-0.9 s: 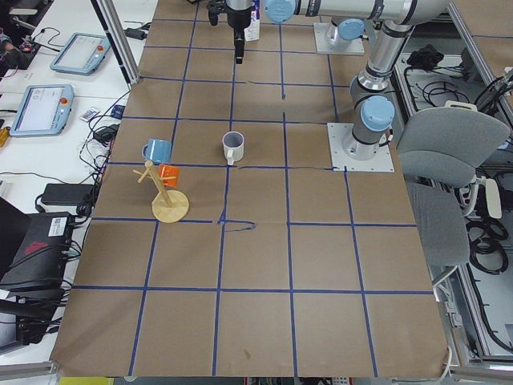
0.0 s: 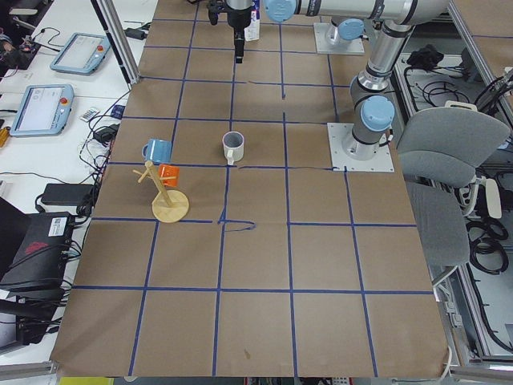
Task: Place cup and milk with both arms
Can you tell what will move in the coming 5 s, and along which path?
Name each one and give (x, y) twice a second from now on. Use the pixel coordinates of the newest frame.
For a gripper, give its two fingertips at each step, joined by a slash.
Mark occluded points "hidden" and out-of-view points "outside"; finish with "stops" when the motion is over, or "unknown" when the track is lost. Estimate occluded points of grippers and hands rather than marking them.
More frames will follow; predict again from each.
right gripper: (239, 63)/(240, 59) (239, 63)/(240, 59) (239, 63)/(240, 59) (238, 68)/(239, 63) (237, 79)/(237, 74) (236, 91)/(236, 85) (235, 104)/(235, 98) (234, 119)/(234, 113) (233, 134)/(233, 127) (233, 139)/(233, 134) (234, 133)/(234, 130)

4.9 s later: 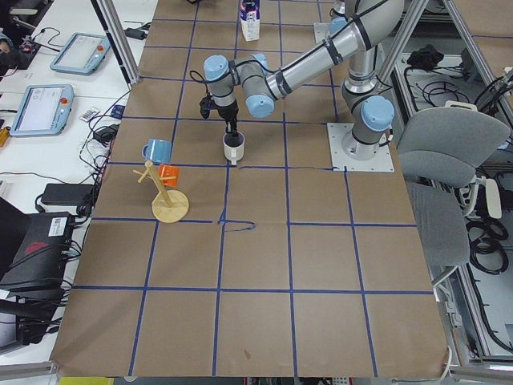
white mug: (234, 148) (240, 119) (245, 90) (249, 78) (252, 74) stops
blue and white milk carton: (250, 20) hidden hidden hidden hidden (240, 21) (241, 29) (242, 39) (243, 45) (244, 51) (244, 55)
right gripper: (232, 138)/(232, 135) (239, 109)/(239, 106) (246, 80)/(246, 77) (250, 69)/(250, 66) (252, 65)/(252, 62) (247, 60)/(247, 56) (246, 58)/(246, 53) (248, 57)/(248, 52) (251, 63)/(251, 58) (254, 69)/(255, 64) (251, 69)/(251, 64)
left gripper: outside outside outside outside outside (239, 10)/(239, 6) (240, 17)/(240, 13) (241, 27)/(241, 23) (241, 33)/(241, 29) (242, 39)/(242, 35) (242, 40)/(242, 35)

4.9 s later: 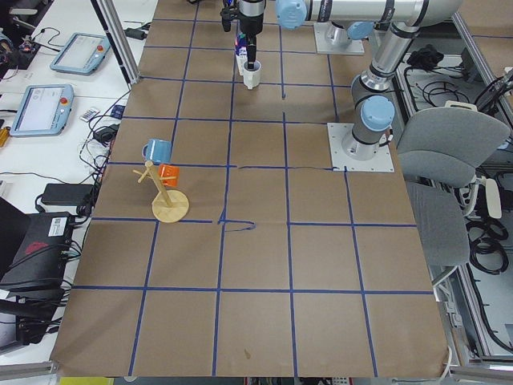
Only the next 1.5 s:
left gripper: (242, 41)/(242, 36) (242, 36)/(242, 31) (242, 32)/(242, 27) (242, 29)/(242, 24)

